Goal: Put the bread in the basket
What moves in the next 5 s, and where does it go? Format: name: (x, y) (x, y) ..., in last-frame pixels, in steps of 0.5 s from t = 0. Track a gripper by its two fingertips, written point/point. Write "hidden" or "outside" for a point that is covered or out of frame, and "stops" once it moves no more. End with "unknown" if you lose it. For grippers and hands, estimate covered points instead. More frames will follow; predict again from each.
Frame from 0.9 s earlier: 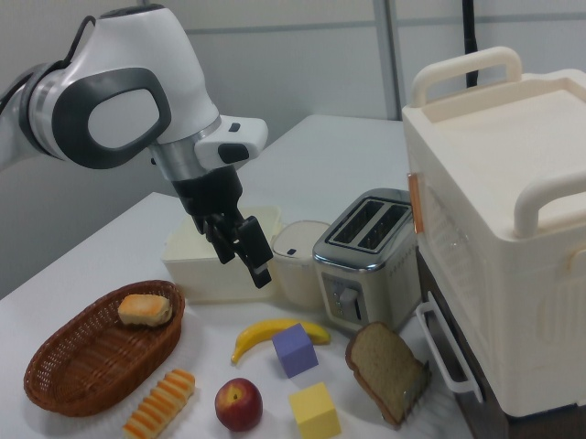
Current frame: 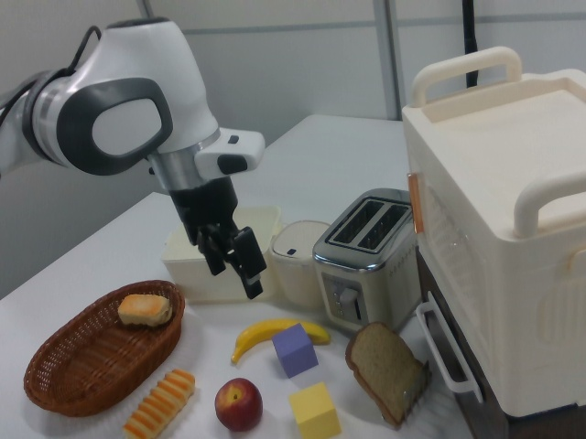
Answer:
gripper: (256, 294)/(223, 273) (211, 317)/(176, 303) (189, 343)/(158, 329) (190, 344)/(160, 329) (172, 359)/(141, 347) (179, 376)/(147, 362) (185, 381)/(153, 366) (179, 400)/(146, 389) (188, 387)/(153, 380) (190, 389)/(157, 382) (181, 389)/(166, 385)

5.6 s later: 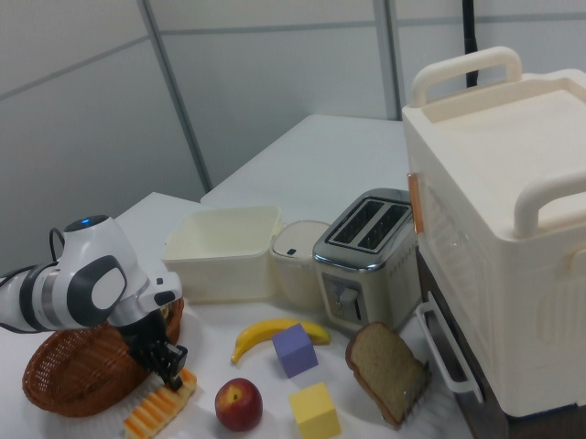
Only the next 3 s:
long ridged bread roll: (161, 404) (179, 340) (163, 335) (140, 344) (117, 353) stops
gripper: (177, 387)/(174, 386) (201, 326)/(198, 325) (162, 283)/(159, 282) (97, 296)/(94, 296) (90, 305)/(75, 304) (111, 296)/(82, 292) (223, 293)/(199, 278)

